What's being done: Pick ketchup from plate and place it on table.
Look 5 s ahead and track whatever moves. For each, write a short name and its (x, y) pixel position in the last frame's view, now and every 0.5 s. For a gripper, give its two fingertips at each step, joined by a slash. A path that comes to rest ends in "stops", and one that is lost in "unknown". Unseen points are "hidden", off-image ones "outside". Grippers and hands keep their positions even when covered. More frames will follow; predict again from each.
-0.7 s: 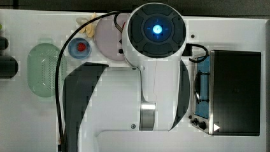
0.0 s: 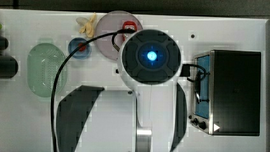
gripper: (150, 86)/(129, 66) (146, 73)/(129, 57) (143, 68)/(126, 55) (140, 56)/(121, 50) (139, 49)/(122, 46) (141, 43)/(124, 42) (135, 40)/(123, 39) (135, 37)/(123, 36) (139, 44)/(125, 42) (156, 53)/(139, 49) (155, 80)/(141, 76)

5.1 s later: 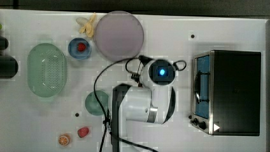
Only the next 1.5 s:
gripper: (154, 85)/(140, 81) (149, 91)/(137, 88) (152, 88)/(135, 83) (152, 82)/(134, 73)

